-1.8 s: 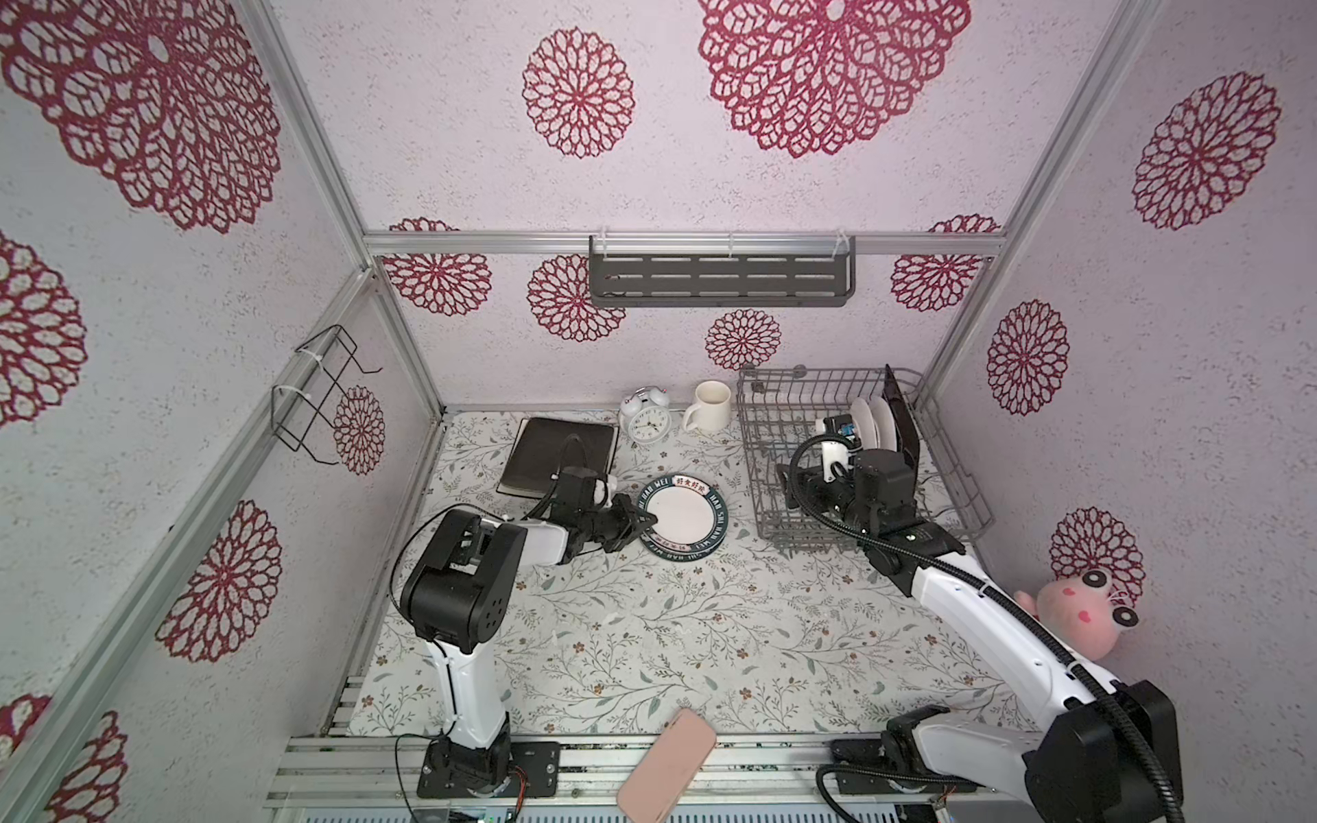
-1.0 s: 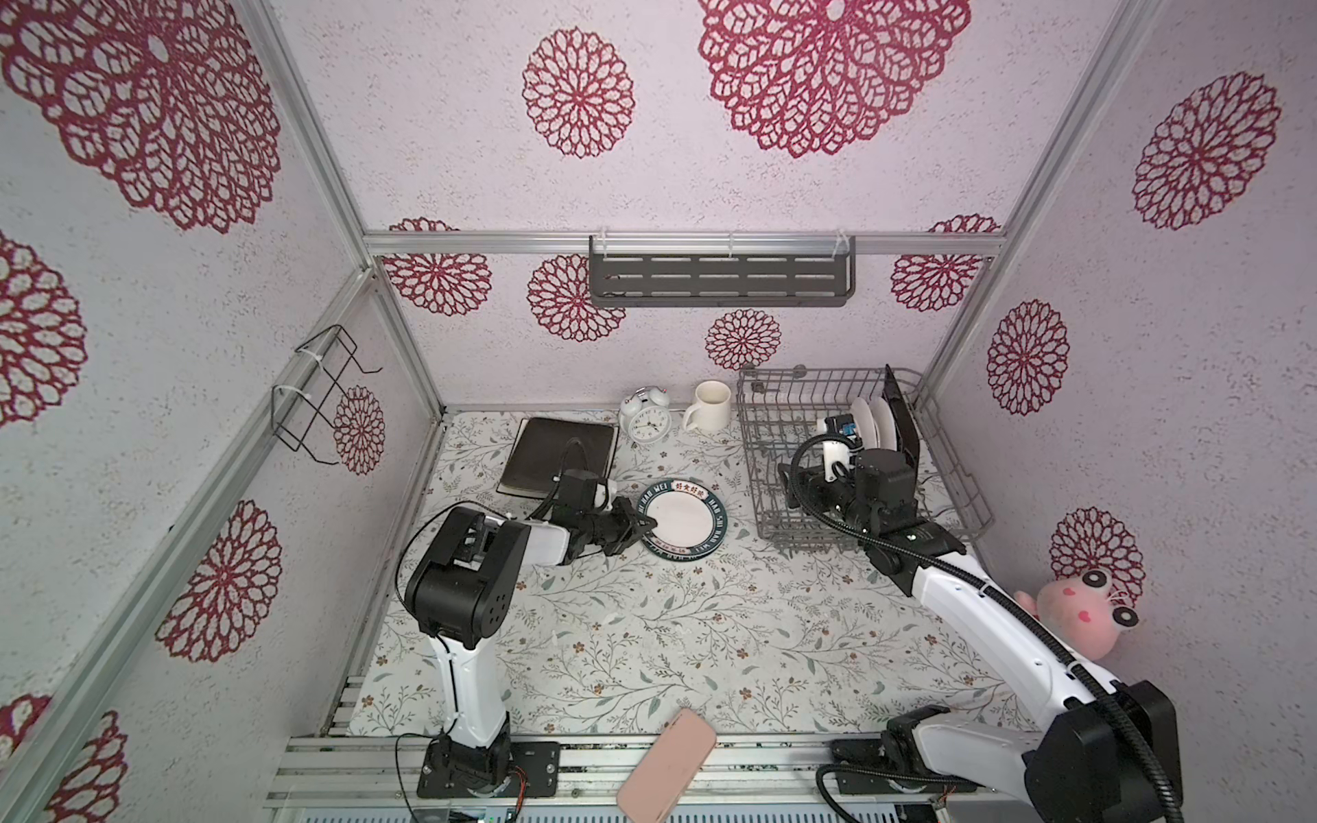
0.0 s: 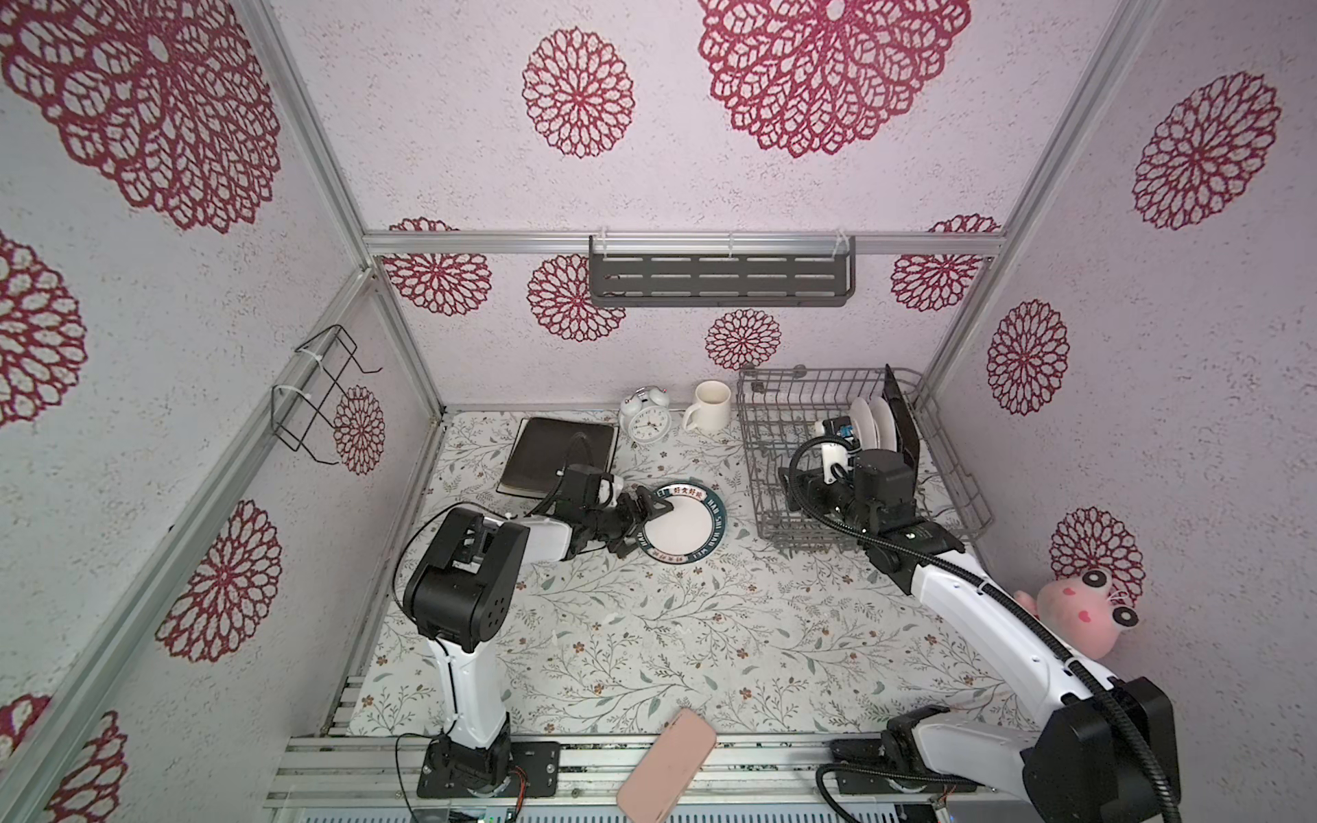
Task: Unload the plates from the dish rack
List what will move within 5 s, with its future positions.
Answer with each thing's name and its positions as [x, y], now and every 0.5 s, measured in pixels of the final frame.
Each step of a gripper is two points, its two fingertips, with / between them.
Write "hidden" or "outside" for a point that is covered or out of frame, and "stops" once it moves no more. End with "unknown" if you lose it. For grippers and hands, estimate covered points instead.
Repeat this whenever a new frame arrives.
robot's left gripper: [648, 537]/[671, 508] [635, 533]/[666, 505] [626, 536]/[665, 511] [631, 541]/[670, 517] [633, 530]/[672, 506] [630, 519]/[667, 495] [630, 516]/[668, 492] [635, 504]/[672, 480] [640, 503]/[676, 479] [646, 488]/[681, 469] [649, 483]/[685, 471]
robot's right gripper: [781, 471]/[823, 462] [779, 472]/[821, 463] [780, 472]/[821, 463] [786, 471]/[827, 463] [849, 432]/[890, 434] [853, 441]/[881, 445] [857, 445]/[882, 448] [854, 442]/[880, 443] [855, 443]/[878, 443] stops

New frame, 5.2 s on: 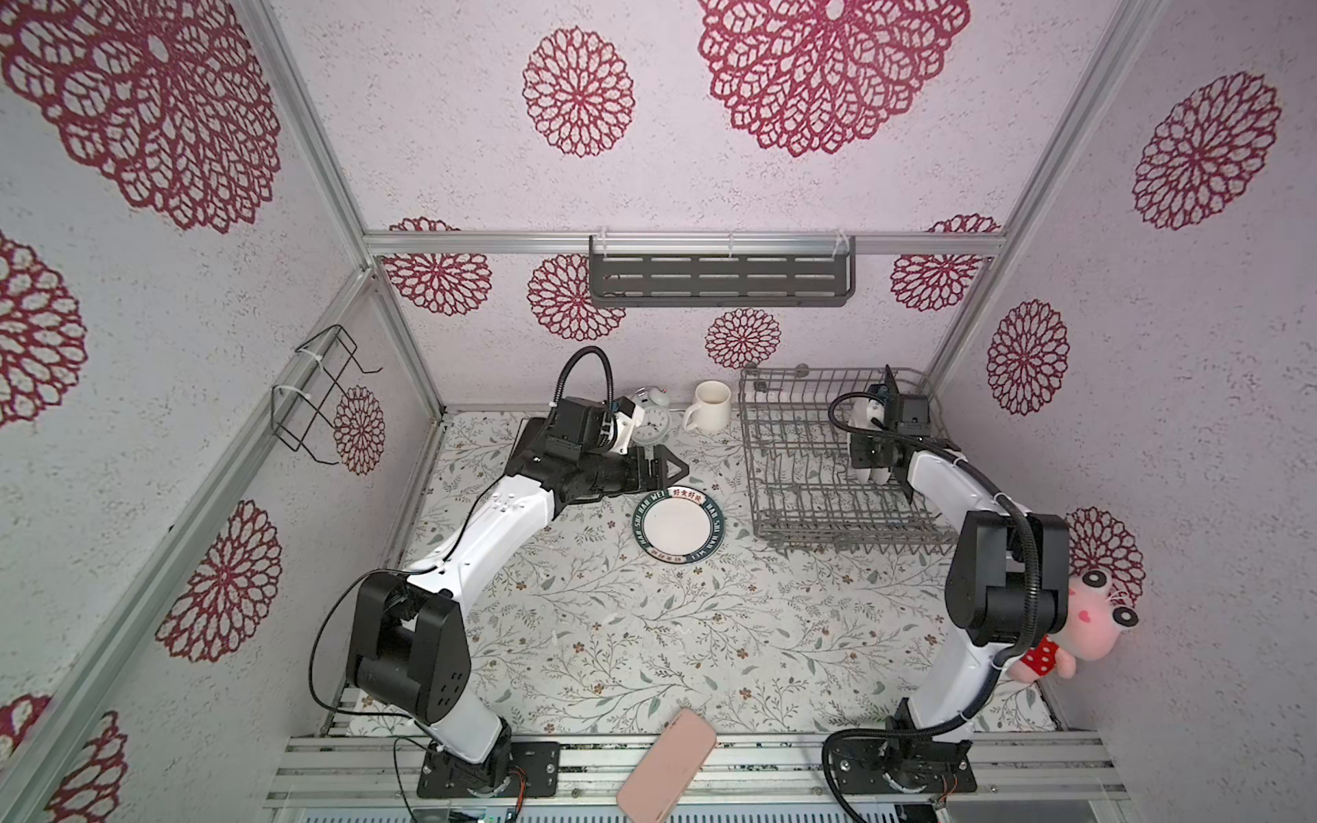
orange sunburst plate: [864, 438] [864, 438] [860, 430] [854, 419] [840, 410] [778, 400] [697, 415] [667, 426] [656, 428] [656, 426] [662, 436]
robot's left gripper: [651, 477]/[688, 471] [650, 483]/[689, 479] [655, 485]/[693, 482] [655, 485]/[693, 483] [653, 483]/[692, 481] [637, 461]/[679, 463] [620, 442]/[662, 441] [610, 441]/[649, 436] [619, 449]/[637, 445] stops
robot's right gripper: [861, 447]/[868, 446] [860, 446]/[867, 446] [854, 434]/[859, 433] [853, 421]/[857, 421] [834, 413]/[837, 413] [778, 423]/[781, 421] [710, 455]/[712, 452] [679, 467]/[680, 463] [671, 469]/[671, 466] [664, 475]/[664, 471] [665, 481]/[665, 459]

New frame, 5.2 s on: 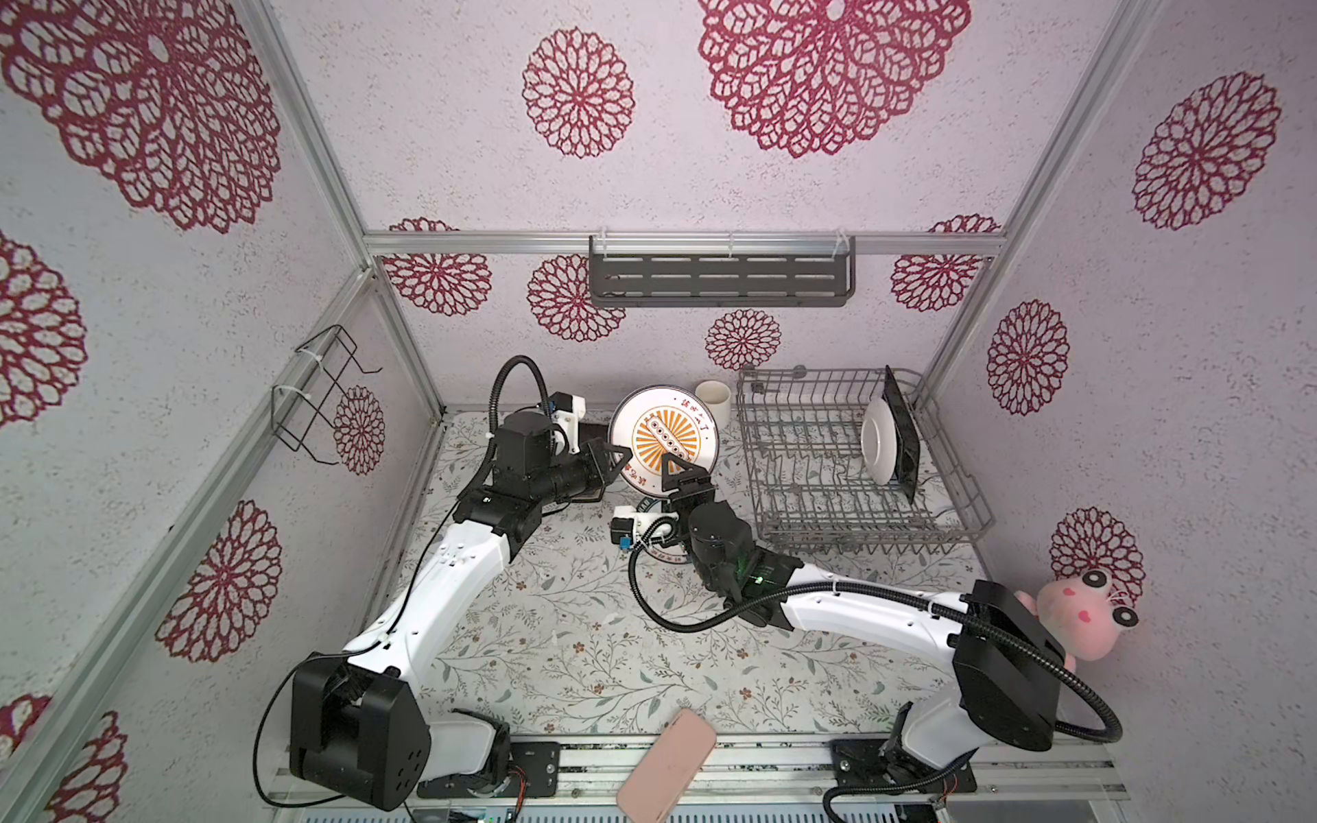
orange sunburst plate: [665, 440] [668, 456] [666, 477] [669, 488] [672, 499] [674, 510] [675, 516] stops
robot's left gripper: [627, 454]/[630, 453] [630, 468]/[633, 467] [635, 488]/[637, 487] [641, 500]/[644, 499] [644, 520]/[647, 518] [646, 521]/[649, 519] [642, 533]/[652, 525] [640, 533]/[657, 522] [635, 532]/[657, 520] [636, 540]/[659, 529] [630, 544]/[666, 528]
robot's right gripper: [667, 487]/[667, 455] [682, 511]/[703, 457] [741, 482]/[789, 449] [767, 465]/[814, 449] [767, 465]/[813, 449] [767, 471]/[812, 456] [768, 471]/[811, 455] [767, 472]/[810, 456] [766, 480]/[808, 464] [767, 481]/[809, 464] [779, 478]/[823, 462]

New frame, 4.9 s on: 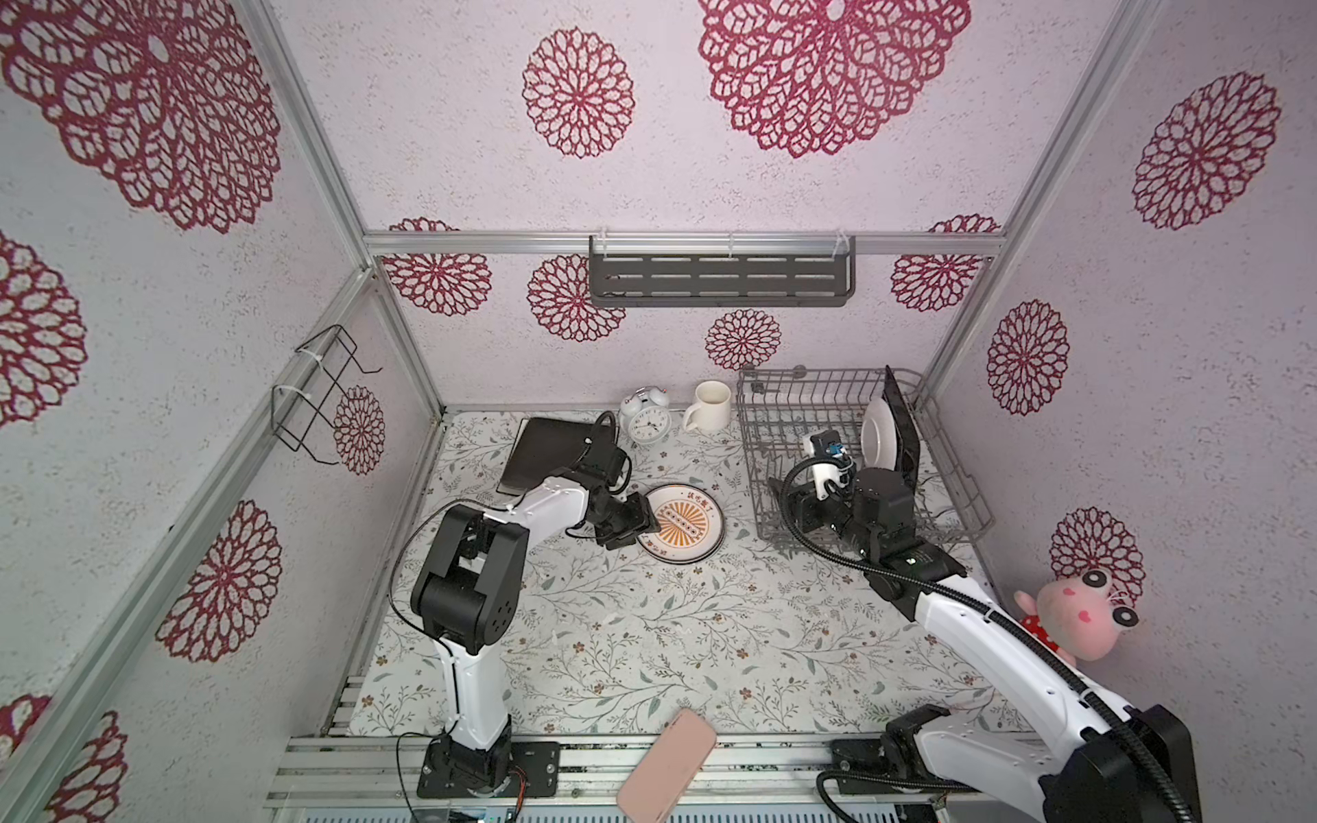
robot's left gripper: [636, 541]/[661, 529] [615, 528]/[660, 511] [606, 517]/[652, 503] [606, 517]/[652, 502] [612, 514]/[656, 498] stops
robot's right gripper: [771, 481]/[814, 464] [824, 448]/[873, 444] [849, 464]/[892, 469] [865, 473]/[898, 481] [874, 457]/[905, 466] [871, 464]/[901, 470] [869, 461]/[899, 464] [864, 469]/[898, 467] [851, 435]/[887, 427] [901, 423]/[943, 420] [908, 423]/[946, 424]

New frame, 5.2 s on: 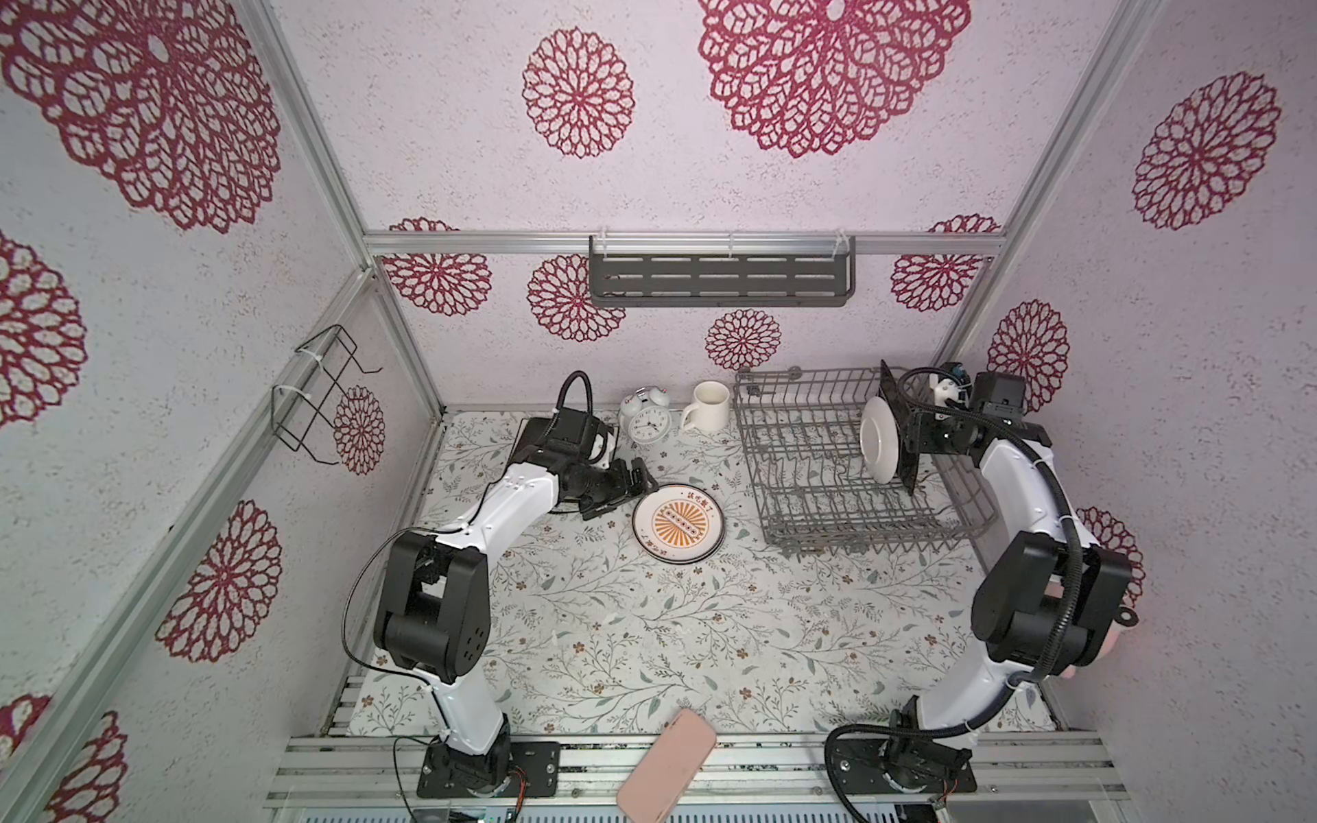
square floral plate: [901, 426] [901, 426] [902, 426] [902, 428] [903, 434] [923, 434] [918, 427] [882, 423] [821, 425] [747, 431] [688, 438]
robot's left gripper: [617, 506]/[658, 488] [617, 506]/[658, 487] [617, 506]/[657, 487] [617, 506]/[658, 487] [619, 506]/[658, 487] [620, 503]/[660, 484] [622, 499]/[661, 480] [625, 499]/[663, 480] [629, 493]/[664, 472] [616, 461]/[639, 431] [630, 449]/[641, 415]
robot's right gripper: [903, 430]/[933, 431] [906, 432]/[928, 431] [901, 437]/[915, 437] [904, 433]/[910, 433] [903, 443]/[909, 442] [921, 420]/[928, 419] [904, 403]/[910, 401] [853, 389]/[858, 386] [811, 404]/[815, 401] [743, 445]/[745, 440] [676, 471]/[676, 466]

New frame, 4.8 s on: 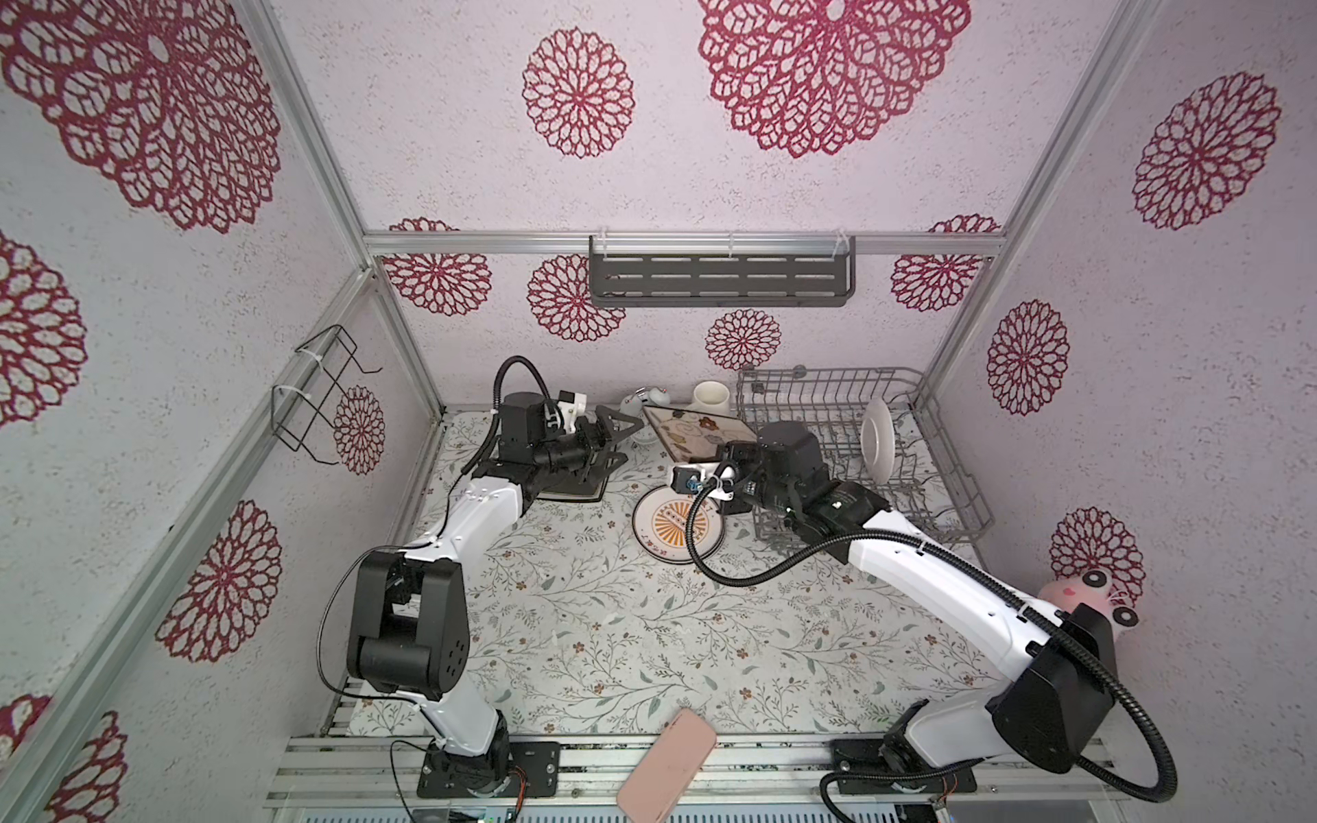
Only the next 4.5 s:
square floral plate: [702, 434] [681, 435] [671, 432] [660, 429] [644, 438] [615, 442] [574, 469] [553, 463] [552, 455] [554, 446]
robot's left gripper: [627, 456]/[642, 423] [633, 446]/[643, 412] [637, 446]/[646, 415] [637, 441]/[639, 434] [622, 452]/[625, 446] [593, 453]/[595, 447] [561, 483]/[563, 477] [541, 476]/[543, 470] [551, 477]/[552, 471] [549, 467]/[550, 462]
robot's right gripper: [693, 464]/[694, 459] [664, 477]/[664, 473] [642, 473]/[642, 469] [636, 471]/[636, 467] [632, 480]/[629, 437] [672, 456]/[707, 408] [745, 425]/[803, 395] [747, 438]/[802, 410] stops

